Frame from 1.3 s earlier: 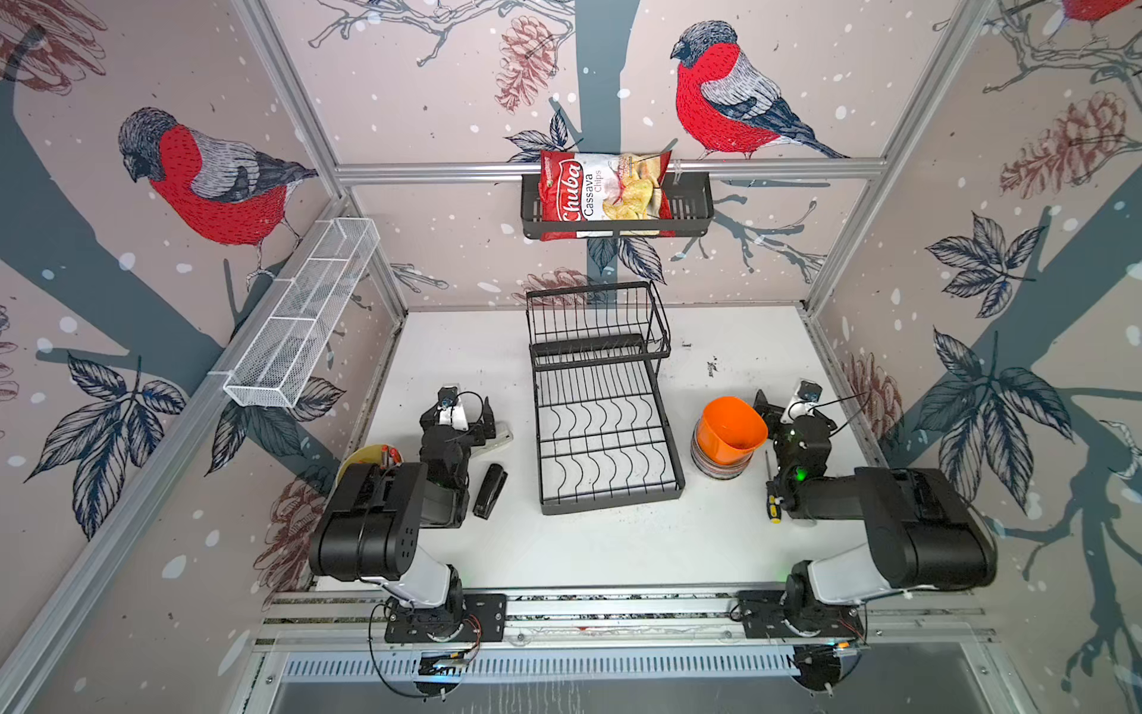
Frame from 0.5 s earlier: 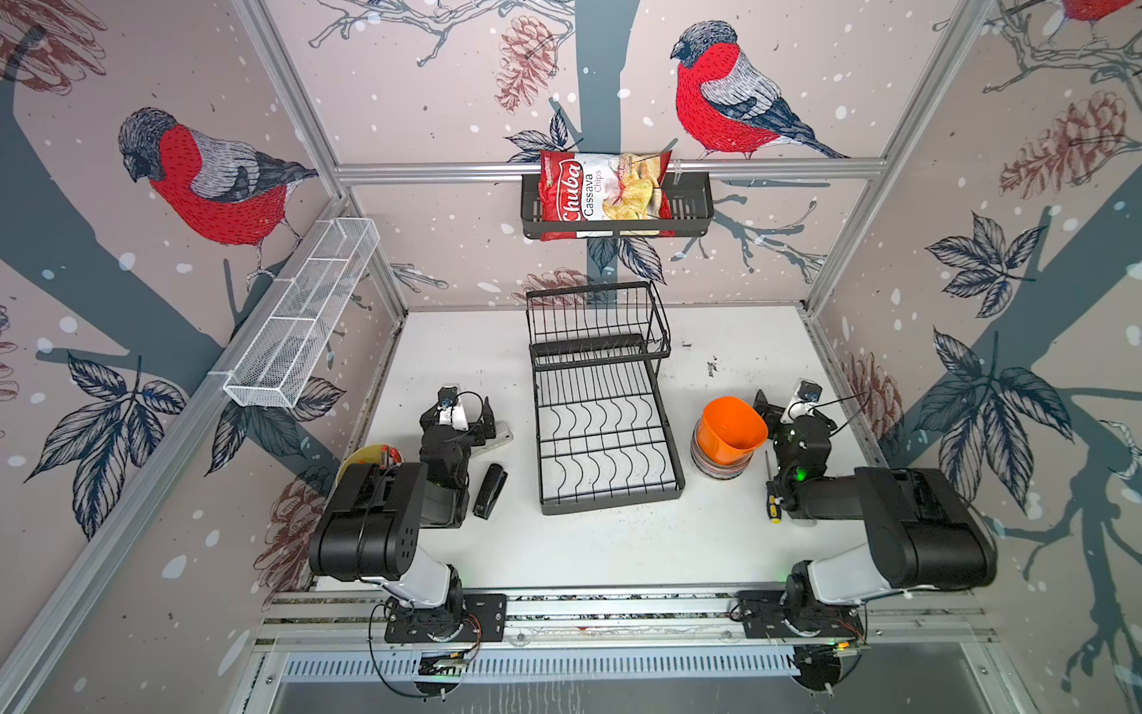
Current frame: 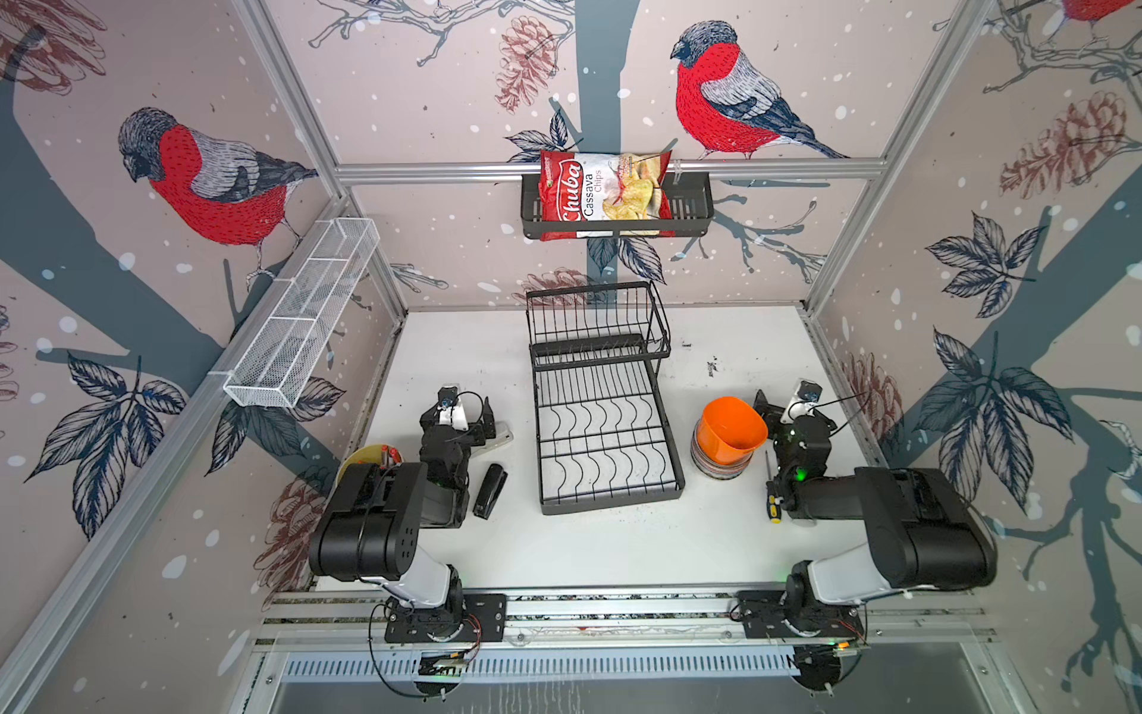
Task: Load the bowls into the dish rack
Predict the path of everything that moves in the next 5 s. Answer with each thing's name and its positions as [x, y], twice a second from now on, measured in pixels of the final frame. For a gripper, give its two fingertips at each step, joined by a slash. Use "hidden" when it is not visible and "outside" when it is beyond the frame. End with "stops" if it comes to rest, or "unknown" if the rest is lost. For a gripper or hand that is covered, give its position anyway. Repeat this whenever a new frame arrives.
robot's left gripper: [443, 402]/[486, 400] [438, 392]/[483, 390] [438, 377]/[482, 370] [465, 371]/[508, 359] [507, 391]/[551, 385] [587, 393]/[633, 400] [652, 381]/[694, 396] [687, 393]/[720, 410] [694, 395]/[719, 410] [699, 399]/[713, 409] [708, 402]/[718, 408]
robot's right gripper: [760, 393]/[804, 404] [768, 377]/[812, 391] [787, 375]/[830, 397] [796, 373]/[837, 401] [794, 372]/[834, 402] [793, 375]/[833, 406] [795, 392]/[837, 423] [796, 400]/[838, 430] stops

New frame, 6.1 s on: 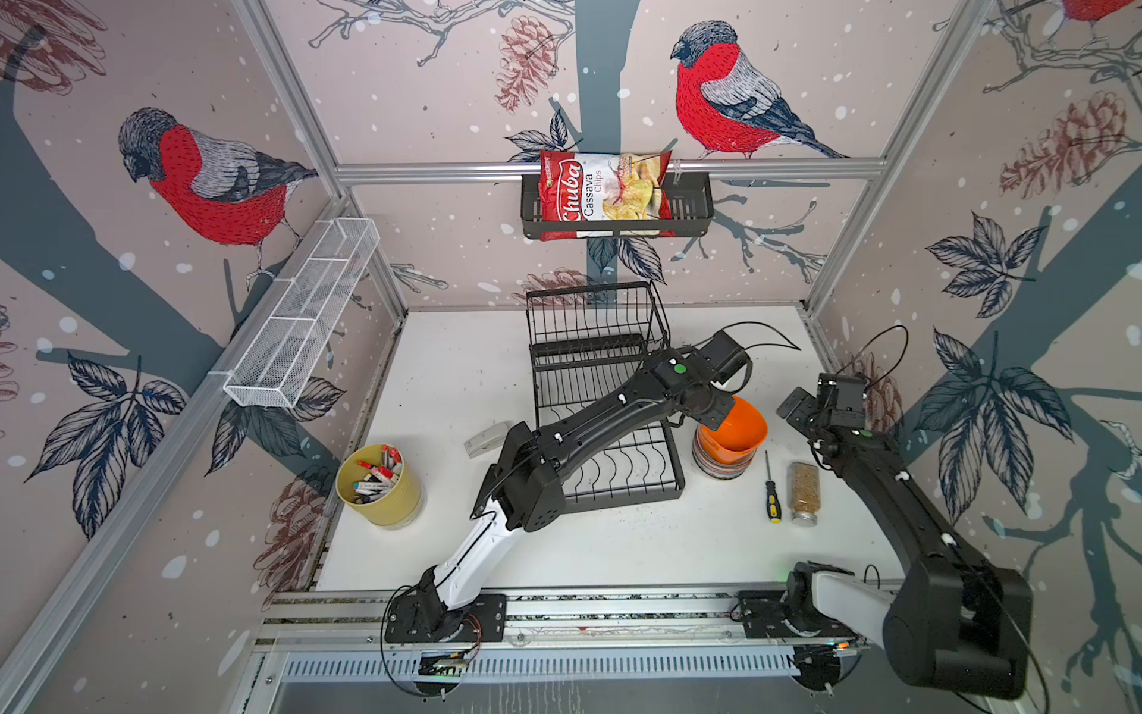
orange bowl: [732, 430] [718, 431] [705, 433] [685, 434] [633, 437] [603, 432] stops
robot's left gripper: [710, 406]/[712, 408] [713, 400]/[715, 402] [693, 406]/[696, 408] [658, 415]/[661, 416] [607, 427]/[609, 428] [579, 427]/[581, 427] stops
robot's right gripper: [792, 403]/[833, 433] [793, 401]/[834, 430] [796, 393]/[838, 423] [762, 370]/[806, 389] [714, 369]/[758, 377] [661, 409]/[699, 400] [632, 441]/[661, 426] [616, 447]/[642, 430] [607, 447]/[633, 430] [600, 444]/[628, 429] [596, 444]/[623, 430]

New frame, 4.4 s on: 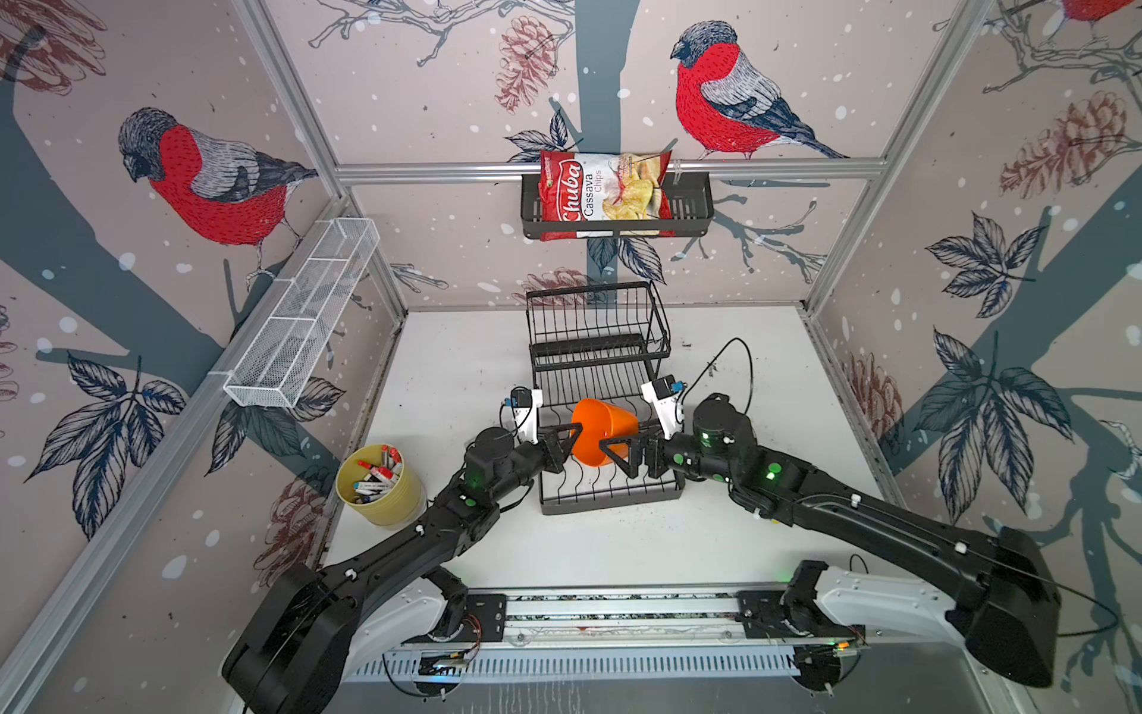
orange bowl: [603, 432] [602, 432] [601, 432] [601, 432] [600, 432] [602, 430] [617, 419] [616, 405] [615, 394] [618, 388] [622, 383]
robot's left gripper: [580, 426]/[581, 427] [578, 426]/[580, 427] [578, 427]/[580, 427] [579, 427]/[580, 427] [578, 427]/[582, 427] [573, 426]/[592, 428] [560, 421]/[592, 426] [535, 423]/[571, 426] [527, 429]/[565, 431] stops
robot's right gripper: [601, 444]/[629, 429] [596, 444]/[623, 429] [598, 441]/[624, 430] [600, 442]/[626, 431] [598, 442]/[626, 430] [599, 441]/[628, 429] [612, 430]/[645, 418] [607, 424]/[640, 408] [603, 414]/[632, 395] [608, 407]/[631, 387] [615, 398]/[635, 378]

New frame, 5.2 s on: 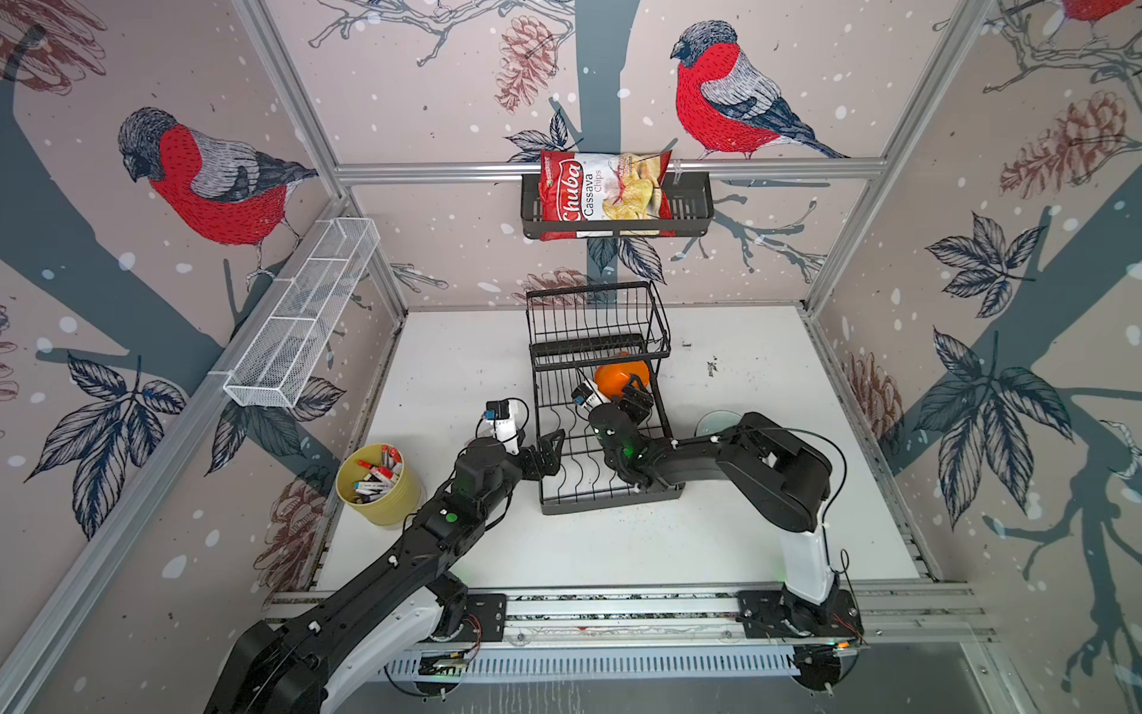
robot's left gripper: [524, 431]/[562, 432] [525, 431]/[563, 431] [525, 430]/[563, 430] [526, 430]/[564, 431] [525, 430]/[563, 429] [524, 432]/[562, 431] [526, 430]/[563, 429] [535, 427]/[573, 427] [571, 425]/[608, 431] [613, 417]/[652, 428] [661, 412]/[695, 427]
robot's right gripper: [616, 398]/[634, 377] [620, 388]/[637, 367] [619, 385]/[636, 364] [613, 391]/[631, 368] [606, 389]/[629, 365] [596, 402]/[627, 380] [603, 410]/[641, 394] [626, 406]/[668, 396] [666, 399]/[713, 398] [722, 388]/[773, 400] [749, 383]/[800, 400]

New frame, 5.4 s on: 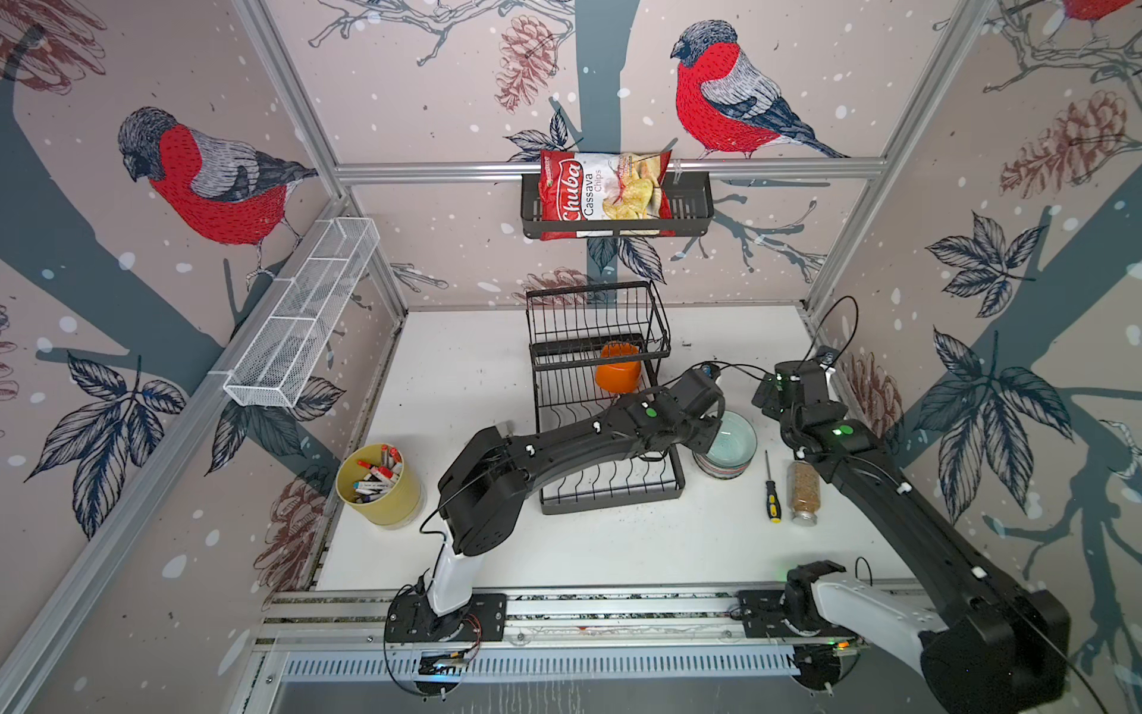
pale green bowl: [724, 439] [724, 439] [724, 439] [724, 439] [724, 439] [725, 439] [726, 440] [727, 441] [731, 439] [721, 434] [696, 426]
robot's left gripper: [690, 417]/[716, 430] [698, 420]/[711, 428] [703, 423]/[707, 426] [700, 421]/[710, 427] [701, 420]/[710, 425] [703, 422]/[707, 425] [707, 420]/[709, 422] [707, 421]/[710, 423] [712, 421]/[714, 422] [702, 413]/[704, 415] [673, 407]/[675, 408]
robot's right gripper: [771, 384]/[821, 404] [768, 388]/[817, 407] [767, 387]/[816, 406] [765, 387]/[814, 406] [763, 386]/[812, 405] [762, 387]/[811, 406] [761, 388]/[809, 406] [759, 388]/[807, 406] [760, 387]/[808, 406] [760, 379]/[807, 398] [746, 374]/[793, 388]

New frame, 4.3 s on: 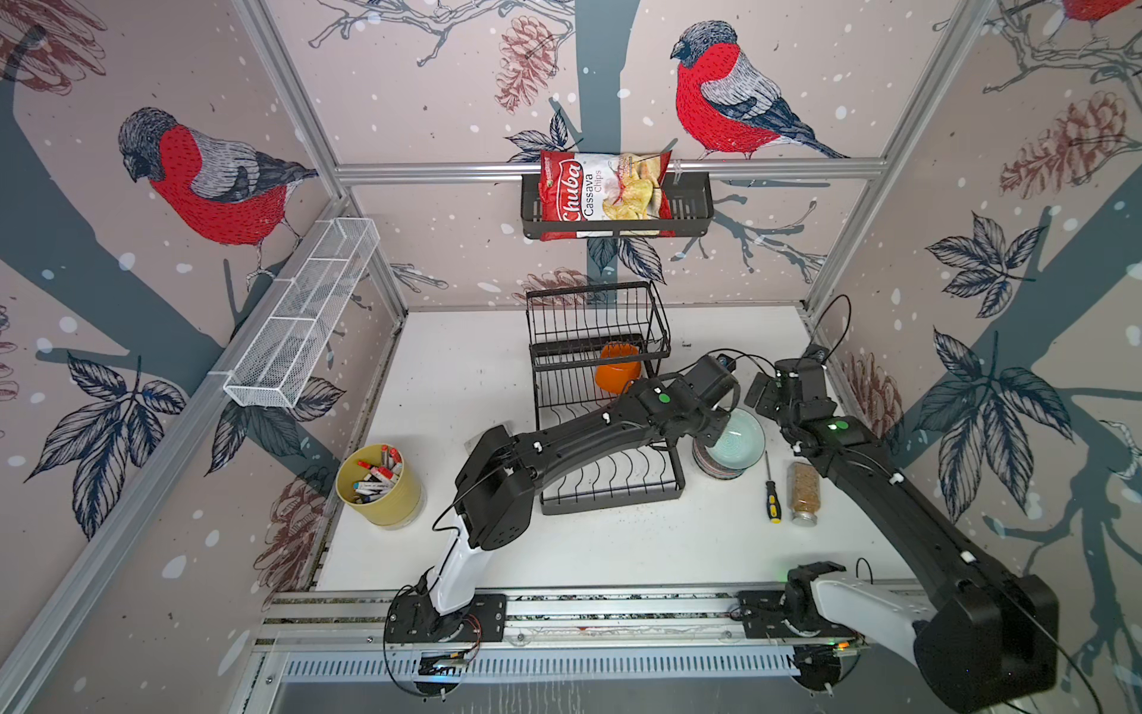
pale green bowl: [733, 437] [708, 430] [683, 423] [652, 423] [621, 425] [601, 424] [603, 420] [606, 417] stops
robot's left gripper: [710, 416]/[713, 418] [688, 408]/[691, 409] [663, 406]/[665, 407] [628, 409]/[630, 410] [585, 415]/[587, 416] [574, 417]/[577, 418] [579, 412]/[581, 413] [582, 411]/[584, 411] stops
robot's right gripper: [760, 384]/[808, 402] [755, 376]/[803, 393] [735, 372]/[783, 384] [706, 375]/[753, 381] [674, 390]/[715, 391] [650, 407]/[682, 405] [629, 420]/[658, 416] [624, 422]/[650, 416] [615, 425]/[640, 419] [605, 423]/[627, 418] [607, 421]/[624, 417]

